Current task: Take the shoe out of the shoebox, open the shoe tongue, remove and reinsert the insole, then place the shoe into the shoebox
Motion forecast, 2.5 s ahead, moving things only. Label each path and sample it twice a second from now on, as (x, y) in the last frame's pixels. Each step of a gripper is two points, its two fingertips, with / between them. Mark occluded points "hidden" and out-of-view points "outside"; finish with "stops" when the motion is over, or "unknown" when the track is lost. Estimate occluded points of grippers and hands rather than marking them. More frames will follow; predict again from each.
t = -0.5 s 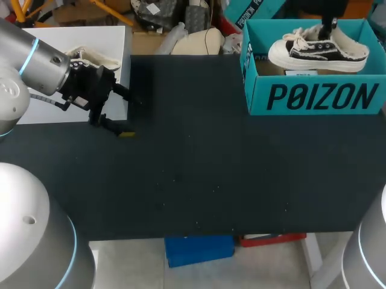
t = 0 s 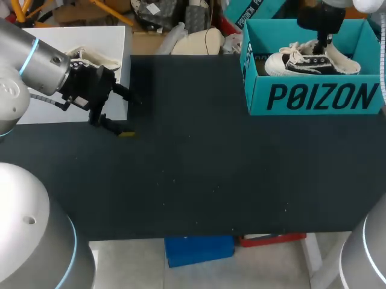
black and white sneaker: (312, 62) (306, 77) (301, 84) stops
robot's right gripper: (313, 59)/(313, 59) (307, 75)/(307, 75) (303, 83)/(303, 82) (306, 79)/(308, 72) (307, 65)/(311, 49) (288, 45)/(294, 26)

